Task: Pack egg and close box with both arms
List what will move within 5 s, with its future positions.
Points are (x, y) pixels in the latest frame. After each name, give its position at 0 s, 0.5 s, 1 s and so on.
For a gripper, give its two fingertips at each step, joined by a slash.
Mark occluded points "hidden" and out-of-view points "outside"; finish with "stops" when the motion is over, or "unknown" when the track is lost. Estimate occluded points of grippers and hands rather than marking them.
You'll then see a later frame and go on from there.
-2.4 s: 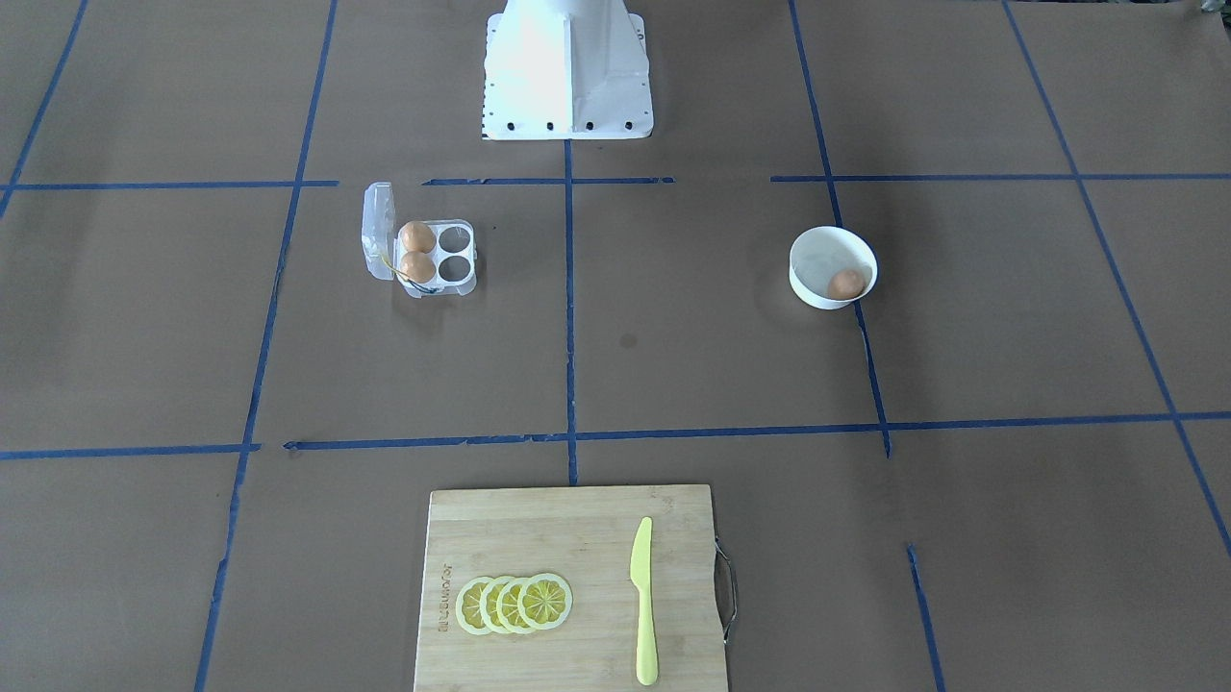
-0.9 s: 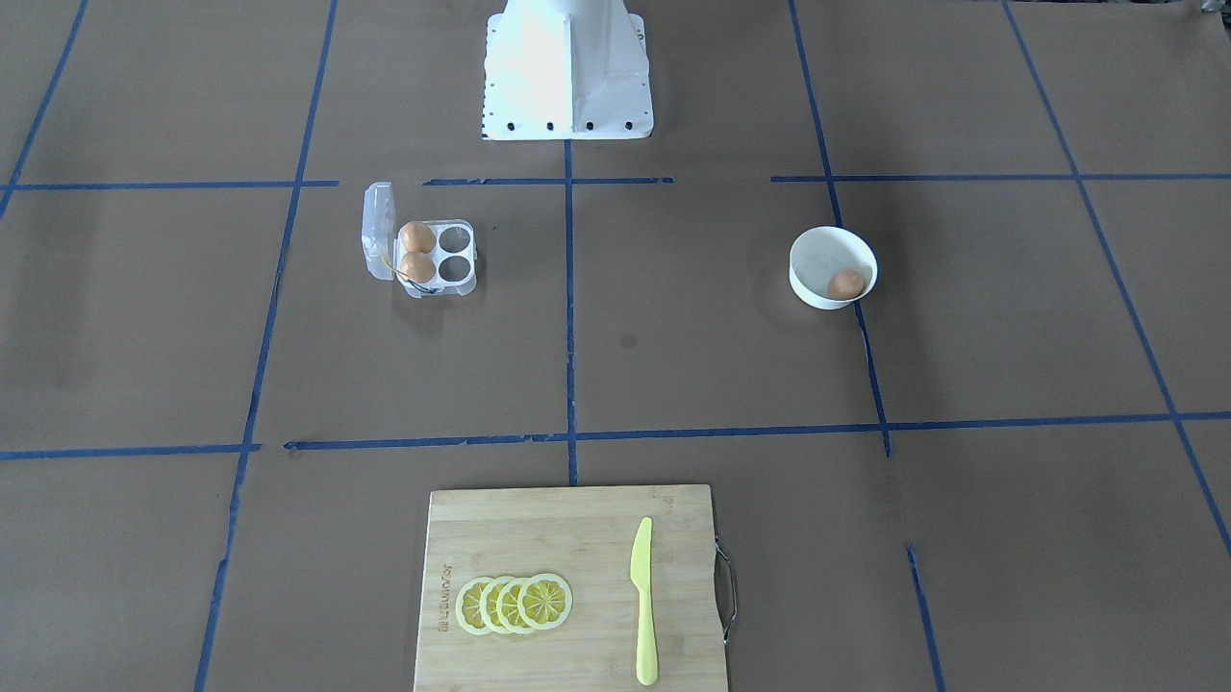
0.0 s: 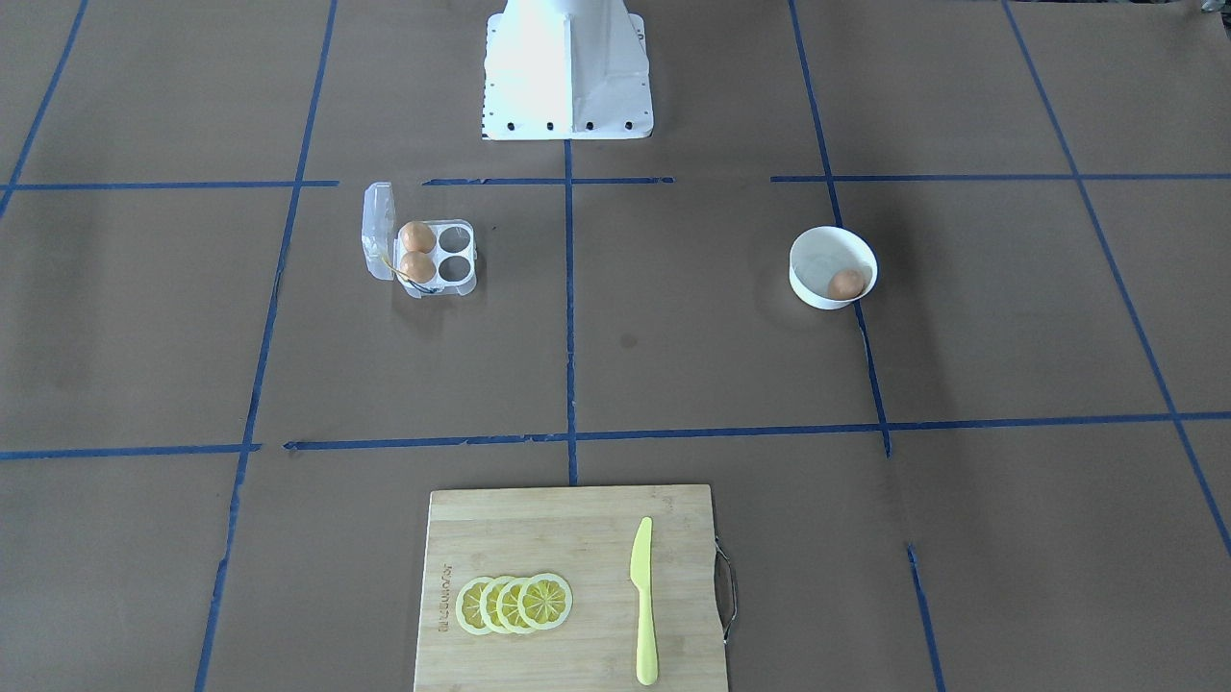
brown egg: (846, 284) (846, 284) (846, 284) (846, 284) (846, 284) (846, 284) (844, 286) (840, 286) (835, 285) (830, 285) (821, 276)
robot's left gripper: outside outside/(1163, 278) (1047, 306)/(978, 270) (930, 285)/(887, 257) (884, 277)/(844, 249) (859, 273)/(820, 246) (857, 277)/(819, 250) (859, 283)/(821, 257) (851, 296)/(813, 271) stops

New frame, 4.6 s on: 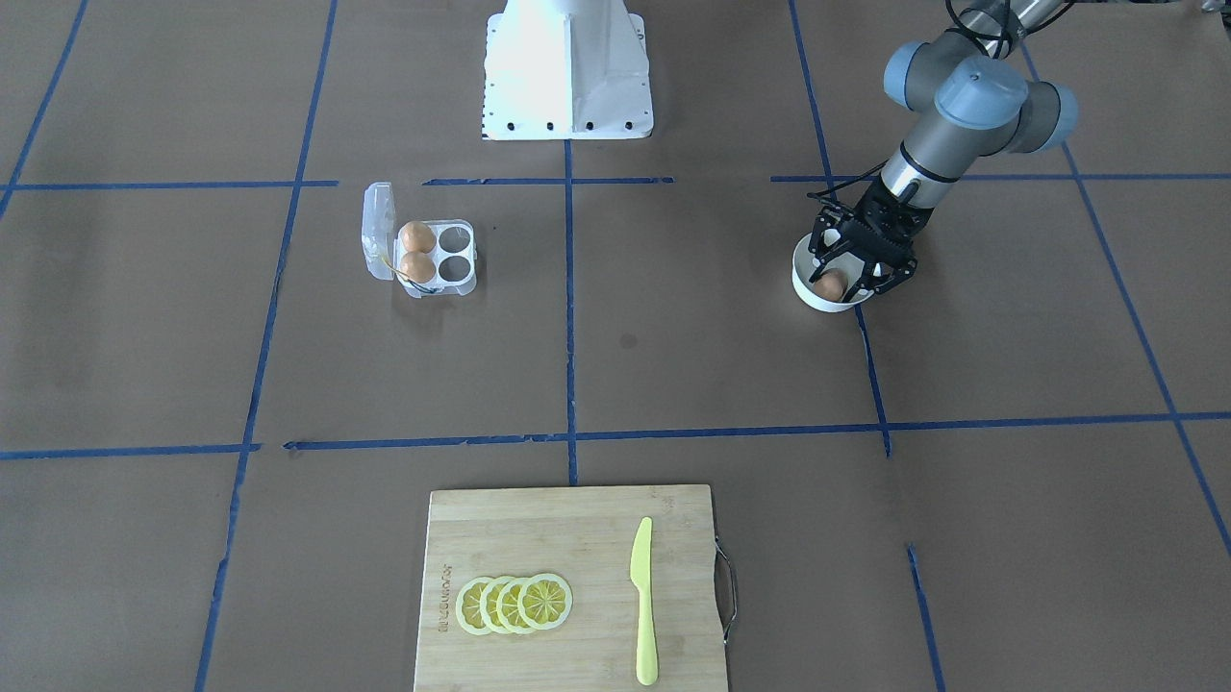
brown egg: (829, 284) (820, 274) (811, 264) (743, 252) (632, 238) (520, 224) (489, 226) (467, 230) (450, 233) stops
robot's left gripper: (846, 300)/(814, 280) (846, 290)/(819, 272) (859, 277)/(831, 255) (767, 278)/(741, 250) (645, 263)/(623, 231) (531, 239)/(512, 212) (474, 238)/(454, 213) (451, 241)/(433, 217) (455, 242)/(426, 204) (462, 235)/(424, 184) (509, 237)/(466, 185)

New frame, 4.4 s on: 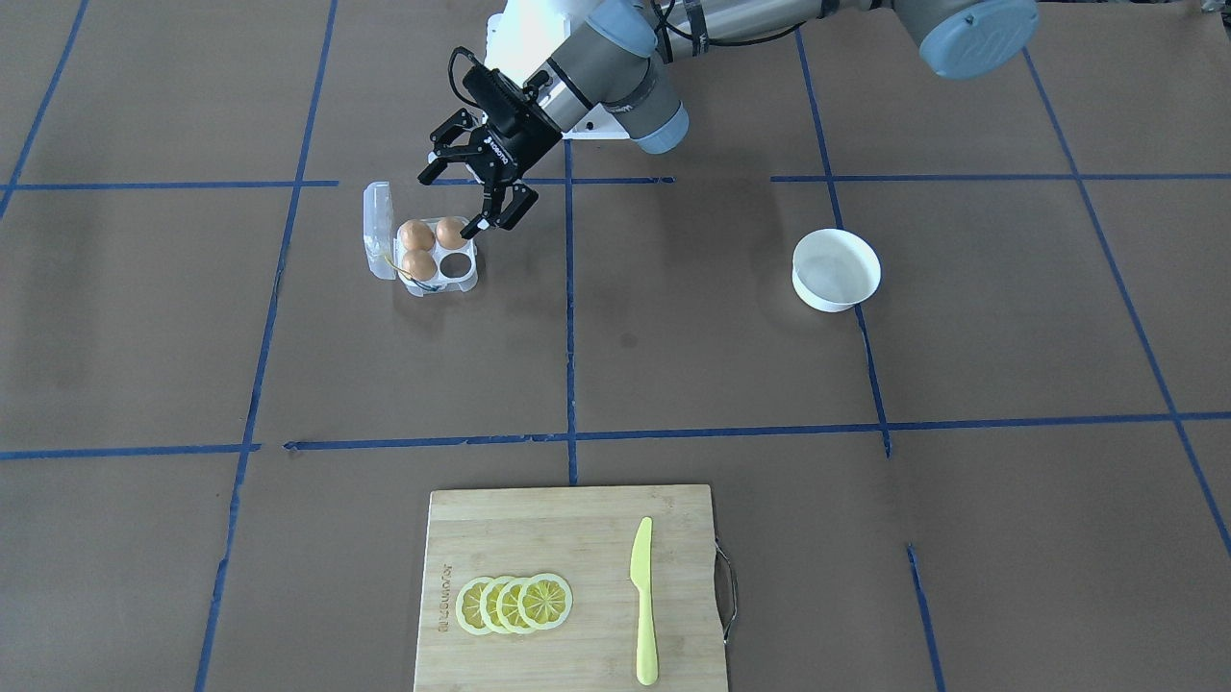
robot's left gripper: (462, 236)/(424, 186) (498, 235)/(457, 183) (662, 277)/(600, 230) (925, 320)/(836, 291) (1184, 333)/(1089, 322) outside outside outside outside outside outside
robot's right gripper: outside outside outside outside outside outside outside outside (18, 260)/(14, 260) (233, 258)/(233, 258) (394, 240)/(394, 240)

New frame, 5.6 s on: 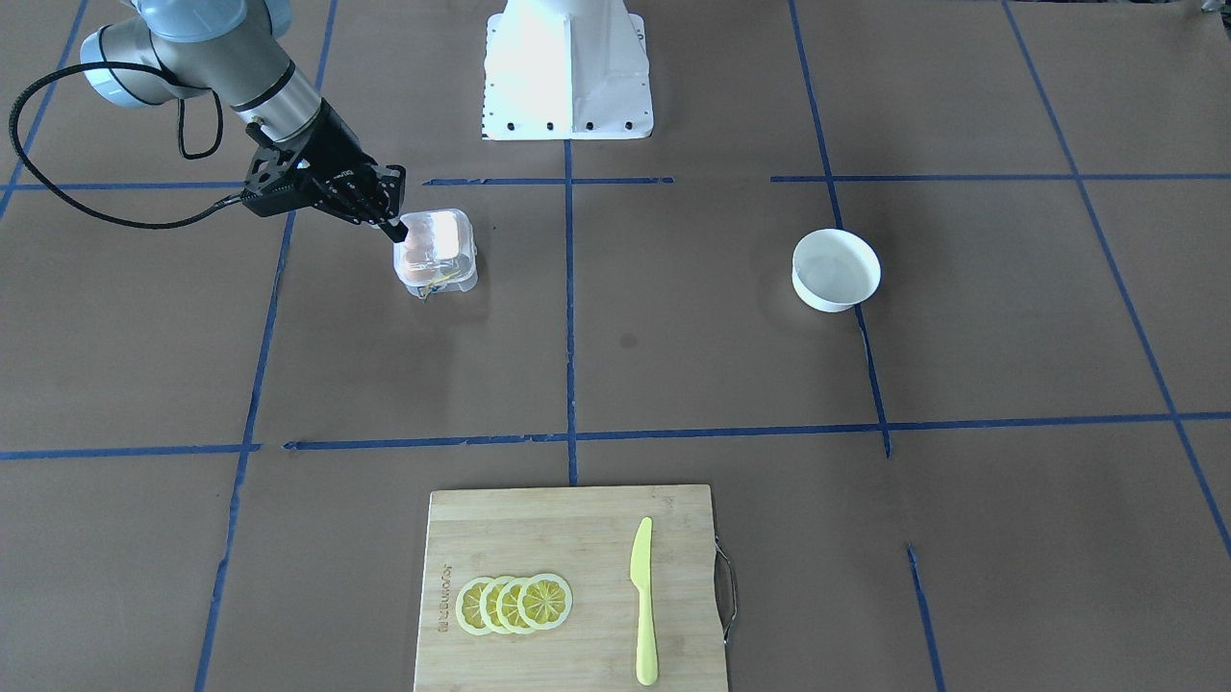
robot's right gripper: (405, 238)/(404, 238) (363, 263)/(328, 267) (186, 287)/(108, 291) outside outside outside outside stops

